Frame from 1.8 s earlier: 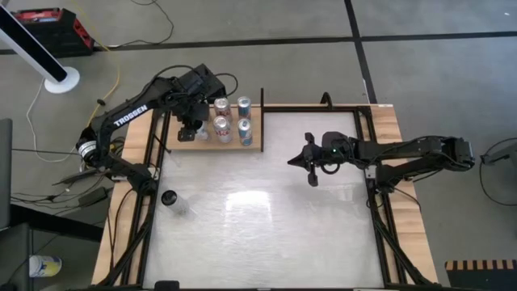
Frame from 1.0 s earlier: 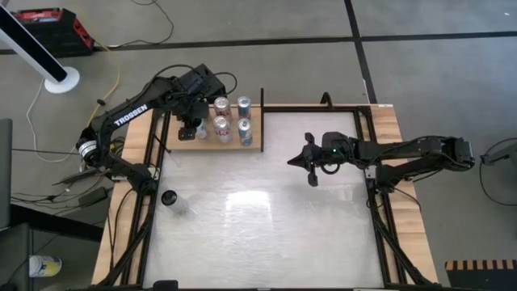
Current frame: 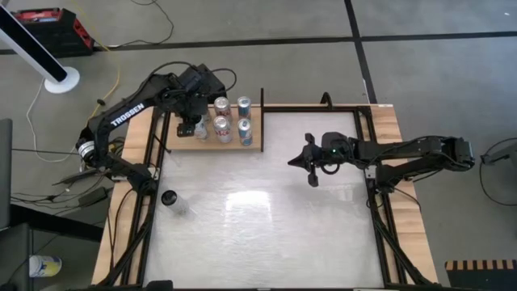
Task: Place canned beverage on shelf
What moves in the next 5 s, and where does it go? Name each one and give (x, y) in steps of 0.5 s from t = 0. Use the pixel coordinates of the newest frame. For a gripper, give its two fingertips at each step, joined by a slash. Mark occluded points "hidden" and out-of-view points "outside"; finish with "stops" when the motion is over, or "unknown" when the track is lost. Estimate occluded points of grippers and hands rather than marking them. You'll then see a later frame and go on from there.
robot's left gripper: (194, 110)/(194, 126) (190, 108)/(191, 124) (189, 127)/(191, 142) (179, 185)/(173, 201) (182, 192)/(178, 209) (184, 191)/(185, 207) (163, 185)/(175, 195) (163, 187)/(177, 196) (163, 190)/(177, 200) (165, 197)/(178, 207) (174, 193)/(179, 204)
robot's right gripper: (288, 163)/(288, 162) (288, 162)/(288, 162) (285, 165)/(285, 164) (275, 187)/(275, 186) (262, 198)/(262, 197) (262, 196)/(262, 195) (262, 194)/(262, 193) (264, 196)/(264, 195) stops

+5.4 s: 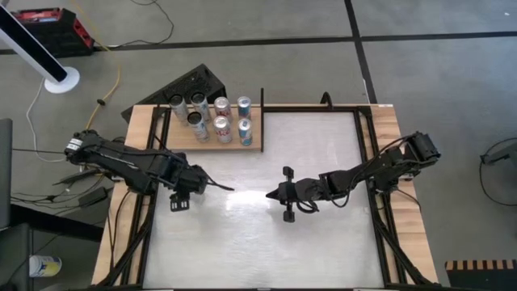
robot's left gripper: (184, 181)/(184, 195) (184, 181)/(183, 197) (184, 185)/(185, 201) (183, 184)/(188, 200) (180, 184)/(185, 199) (179, 176)/(182, 188) (177, 135)/(181, 147) (173, 126)/(175, 137) (173, 120)/(175, 131) stops
robot's right gripper: (266, 195)/(266, 195) (266, 194)/(266, 193) (266, 195)/(266, 194) (266, 196)/(266, 195) (266, 196)/(266, 195) (266, 196)/(266, 195) (270, 194)/(270, 193) (284, 179)/(284, 178) (301, 169)/(301, 168) (314, 159)/(314, 158) (317, 153)/(317, 153)

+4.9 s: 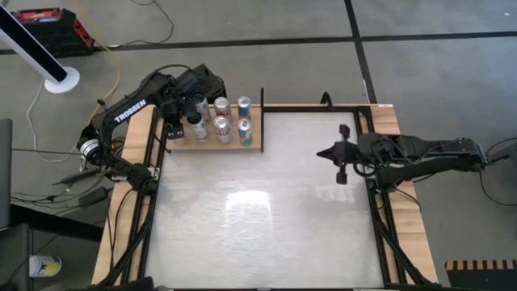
robot's left gripper: (175, 118)/(177, 130) (173, 114)/(176, 130) (177, 102)/(181, 119) (208, 123)/(209, 140) (211, 151)/(212, 164) (197, 163)/(197, 165) (203, 169)/(203, 170) stops
robot's right gripper: (317, 154)/(317, 153) (317, 153)/(317, 152) (318, 150)/(318, 150) (325, 140)/(326, 139) (319, 151)/(319, 150) (315, 162)/(316, 161) stops

